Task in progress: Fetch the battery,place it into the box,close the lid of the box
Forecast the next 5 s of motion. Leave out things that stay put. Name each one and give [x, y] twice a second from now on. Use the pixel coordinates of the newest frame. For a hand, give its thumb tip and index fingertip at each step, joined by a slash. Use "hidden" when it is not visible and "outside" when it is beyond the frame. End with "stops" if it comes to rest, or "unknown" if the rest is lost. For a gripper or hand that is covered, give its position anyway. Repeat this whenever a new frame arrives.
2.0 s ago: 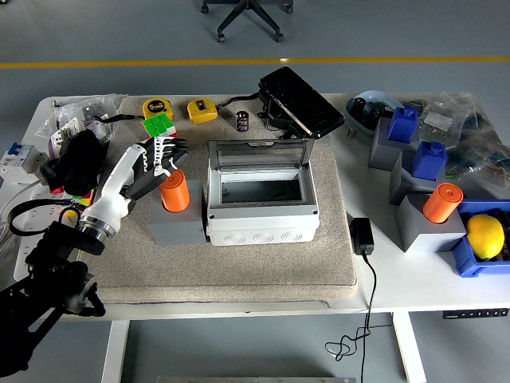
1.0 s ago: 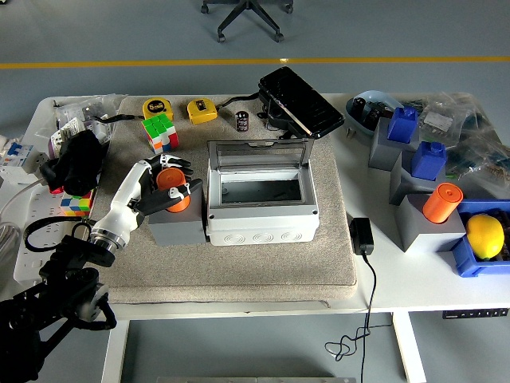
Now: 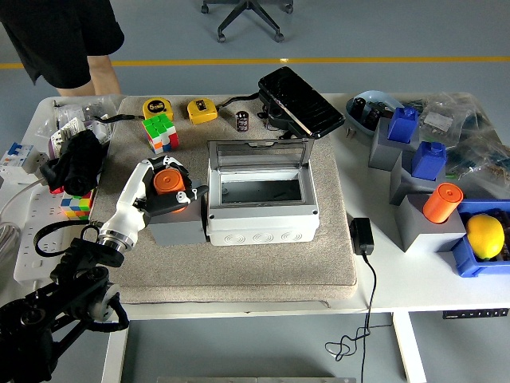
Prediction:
orange cylindrical battery: [172, 191] [174, 193] [191, 190] [227, 180] [266, 179] [277, 190] [274, 188] [271, 185] [260, 189] [254, 191] [253, 191]
five-fingered robot hand: [206, 188]/[186, 172] [211, 186]/[186, 170] [234, 189]/[208, 161] [280, 198]/[256, 154] [318, 210]/[301, 160] [324, 223]/[313, 172] [322, 217]/[308, 168] [322, 212]/[306, 164] [323, 211]/[309, 168] [320, 208]/[308, 167] [309, 197]/[295, 156]
human hand with bracelet on the left: outside [48, 68]/[45, 75] [110, 79]/[107, 86] [140, 67]/[137, 73] [143, 72]/[139, 79] [137, 76]/[134, 84] stops
human hand with watch on the right: outside [194, 11]/[198, 17] [236, 58]/[242, 69] [243, 120]/[255, 134] [239, 136]/[253, 145] [242, 138]/[253, 148] [242, 137]/[253, 147] [242, 135]/[253, 146] [243, 135]/[253, 146] [243, 135]/[254, 149] [243, 136]/[254, 154]

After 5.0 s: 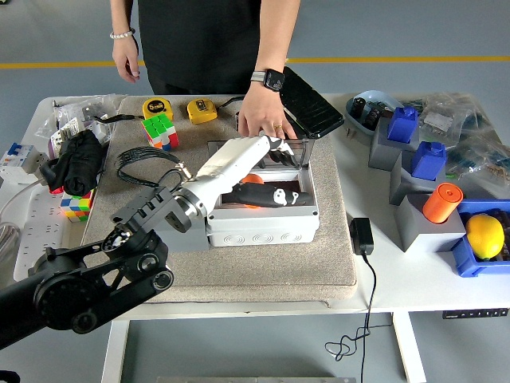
orange cylindrical battery: [253, 191] [253, 191] [267, 191] [287, 191] [288, 188] [288, 189] [277, 188] [269, 189] [254, 190] [233, 190] [233, 189]
five-fingered robot hand: [309, 197]/[295, 156] [260, 208]/[243, 172] [276, 219]/[260, 188] [328, 216]/[315, 189] [340, 202]/[327, 176] [349, 204]/[338, 182] [337, 205]/[326, 181] [318, 208]/[307, 183] [292, 203]/[280, 180] [264, 199]/[253, 176] [259, 196]/[249, 172]

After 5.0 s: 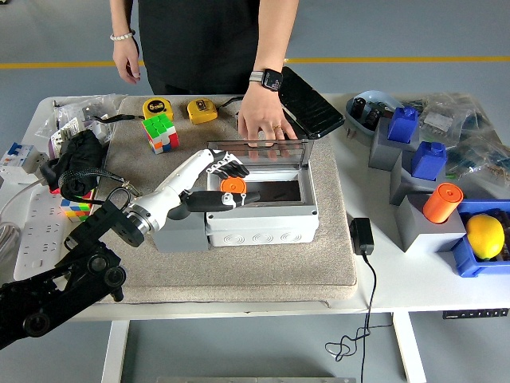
orange cylindrical battery: [233, 189] [237, 190] [258, 191] [279, 196] stops
transparent box lid: [260, 154] [260, 154] [260, 154] [260, 154] [260, 154] [260, 156] [262, 169] [260, 186] stops
five-fingered robot hand: [259, 196]/[249, 172] [258, 206]/[247, 182] [284, 207]/[273, 184] [316, 199]/[306, 174] [304, 136]/[289, 106] [280, 173]/[266, 141] [280, 191]/[266, 164] [284, 199]/[270, 175] [205, 108]/[197, 98] [136, 69]/[128, 64] [122, 69]/[113, 64]
human hand with bracelet on the left: [138, 77]/[135, 84] [139, 77]/[136, 84] [139, 77]/[135, 85] [138, 77]/[135, 85] [138, 77]/[135, 85] [138, 77]/[135, 84] [141, 74]/[138, 82] [147, 45]/[146, 50] outside outside outside

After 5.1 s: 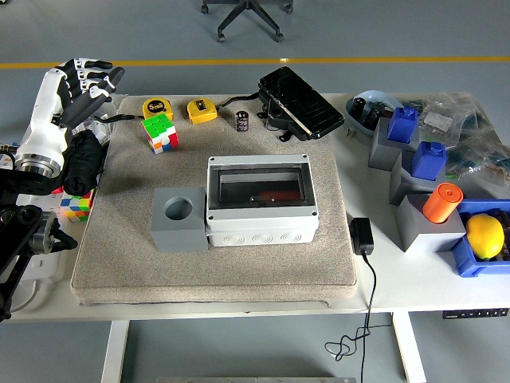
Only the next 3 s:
five-fingered robot hand: [122, 70]/[112, 65] [113, 69]/[104, 64] [107, 71]/[98, 67] [102, 72]/[93, 69] [98, 72]/[89, 70] [99, 74]/[91, 71] [107, 76]/[99, 73]

